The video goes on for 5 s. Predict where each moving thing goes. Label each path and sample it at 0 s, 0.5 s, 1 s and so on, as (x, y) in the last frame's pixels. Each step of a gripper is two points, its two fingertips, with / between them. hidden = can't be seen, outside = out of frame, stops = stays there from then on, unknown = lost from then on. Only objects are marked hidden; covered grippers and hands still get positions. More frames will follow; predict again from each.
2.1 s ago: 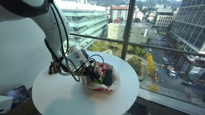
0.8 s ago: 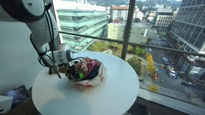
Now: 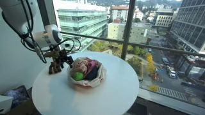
brown plush animal: (56, 66) (56, 66) (56, 66) (56, 66) (56, 66) (58, 65) (63, 64) (67, 62) (75, 55) (83, 51) (87, 64)
gripper: (72, 68)/(64, 69) (63, 59)/(53, 60) (56, 61)/(46, 62) (56, 64)/(46, 65) (60, 65)/(51, 66) (61, 66)/(55, 66) (63, 67)/(61, 67) (63, 63)/(62, 63) (66, 52)/(66, 52) (77, 53)/(77, 53) (80, 68)/(80, 68)

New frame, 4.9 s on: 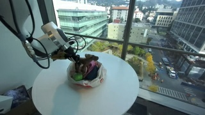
brown plush animal: (85, 63) (90, 68) (93, 71) (93, 71) (93, 72) (93, 72) (93, 72) (93, 72) (92, 72) stops
gripper: (79, 64)/(78, 64) (87, 72)/(86, 72) (88, 74)/(85, 74) (86, 67)/(80, 69) (82, 65)/(78, 69) (86, 69)/(82, 72) (99, 76)/(94, 76) (106, 81)/(101, 78) (104, 80)/(98, 77) (101, 84)/(95, 80) (100, 86)/(96, 84)

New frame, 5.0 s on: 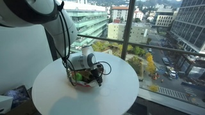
white plastic bag with red logos: (86, 73) (87, 74) (88, 76) (89, 76) (90, 80) (90, 83) (90, 85) (90, 86) stops
green apple: (77, 77) (76, 77) (76, 80) (76, 79) (75, 84) (75, 90) (76, 91) (77, 92) (77, 92) (77, 92) (78, 93)
brown plush animal: (91, 72) (91, 73) (92, 74) (92, 71) (92, 75) (93, 81) (94, 86) (95, 89) stops
pale pink cloth: (80, 67) (80, 68) (81, 71) (82, 72) (81, 75) (80, 78) (82, 79) (83, 79) stops
magenta cloth: hidden (95, 66) (95, 67) hidden hidden (95, 73) (97, 75) (98, 77) stops
gripper: (100, 86)/(96, 84) (94, 87)/(94, 86) (92, 87)/(91, 87) (93, 75)/(93, 75) (90, 77)/(90, 77) (90, 86)/(89, 88) (85, 73)/(82, 78) (69, 78)/(64, 80) (69, 79)/(62, 80) (74, 85)/(65, 85) (70, 94)/(59, 93)

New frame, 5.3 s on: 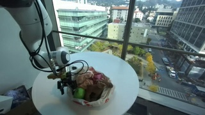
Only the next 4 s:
white plastic bag with red logos: (91, 87) (92, 87) (92, 87) (92, 87) (90, 87) (87, 83) (83, 80) (77, 82) (74, 85)
green apple: (79, 93) (81, 95) (80, 95) (80, 95) (78, 89) (77, 80) (75, 74) (68, 76) (62, 80)
brown plush animal: (97, 90) (98, 90) (98, 90) (98, 90) (95, 90) (90, 89) (85, 87) (78, 89) (75, 90)
pale pink cloth: (84, 80) (85, 80) (85, 80) (86, 80) (87, 78) (87, 73) (86, 69) (79, 71) (74, 73)
magenta cloth: (98, 77) (98, 77) (98, 77) (99, 77) (99, 79) (97, 80) (93, 81) (87, 81) (83, 80)
gripper: (74, 94)/(63, 94) (74, 97)/(67, 97) (72, 97)/(71, 97) (71, 97)/(71, 97) (69, 87)/(68, 87) (69, 72)/(69, 72) (69, 60)/(69, 60) (63, 68)/(63, 68) (61, 77)/(59, 76)

